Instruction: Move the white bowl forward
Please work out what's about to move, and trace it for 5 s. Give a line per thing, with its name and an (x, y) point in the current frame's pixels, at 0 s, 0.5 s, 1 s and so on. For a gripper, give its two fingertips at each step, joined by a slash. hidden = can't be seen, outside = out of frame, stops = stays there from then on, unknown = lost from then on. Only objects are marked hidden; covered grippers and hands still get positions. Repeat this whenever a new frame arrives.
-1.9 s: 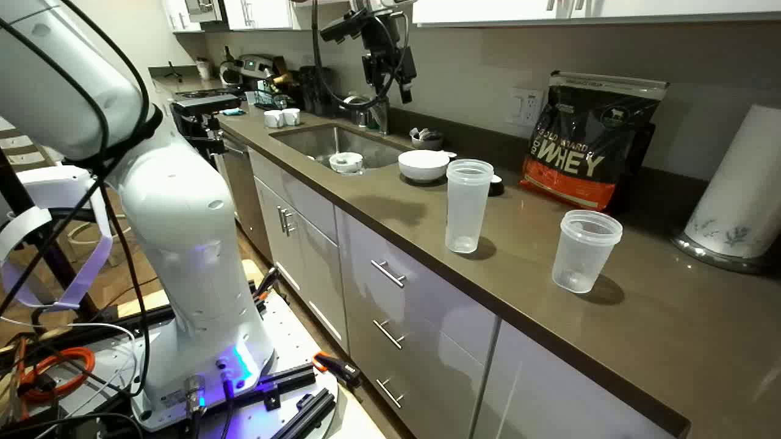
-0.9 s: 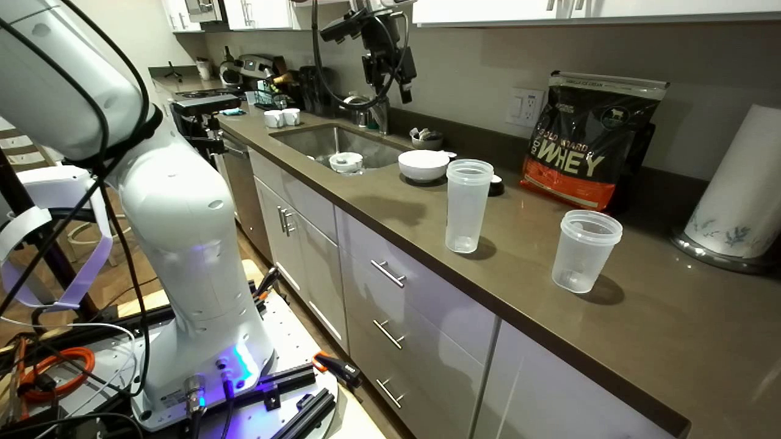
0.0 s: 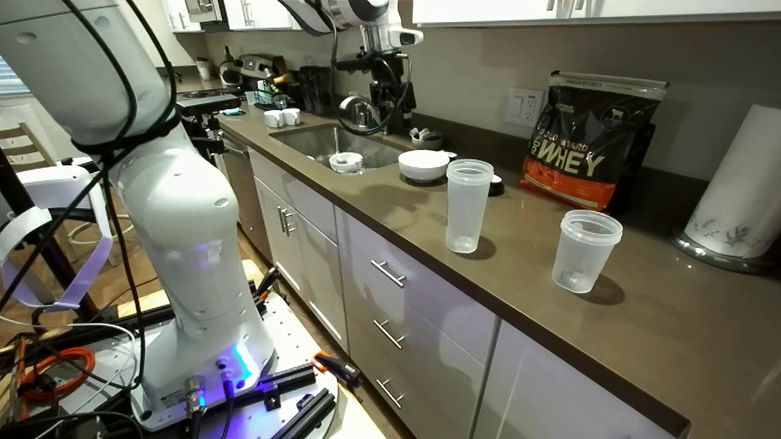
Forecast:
gripper: (406, 128)/(387, 125) (428, 132)/(413, 126) (436, 142)/(425, 134) (435, 156)/(425, 147) (438, 164)/(430, 155) (435, 171)/(429, 163) (433, 177)/(427, 168) (433, 177)/(427, 168) (433, 178)/(427, 169) (431, 179)/(425, 171) (425, 181)/(420, 172)

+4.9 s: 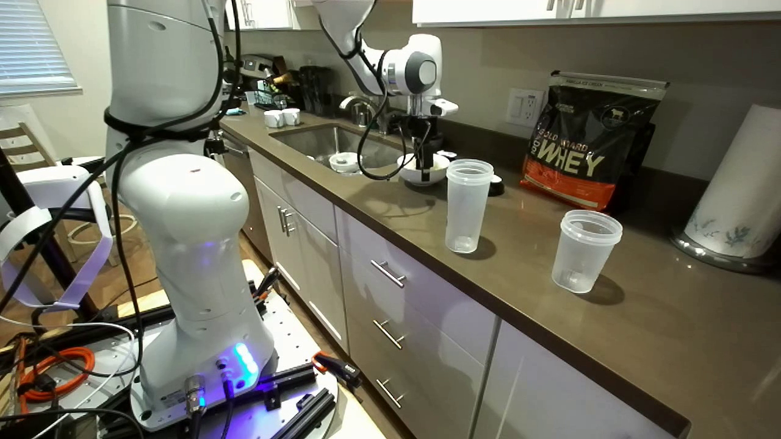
white bowl: (423, 169) (421, 171) (419, 173) (416, 175) (412, 176) (408, 178) (402, 181) (397, 184) stops
gripper: (426, 181)/(420, 172) (422, 182)/(417, 174) (417, 184)/(412, 176) (410, 185)/(406, 177) (405, 186)/(401, 178) (400, 189)/(396, 181) (393, 193)/(391, 185) (394, 200)/(393, 191) (398, 200)/(398, 192) (407, 184)/(405, 176) (409, 160)/(403, 152)

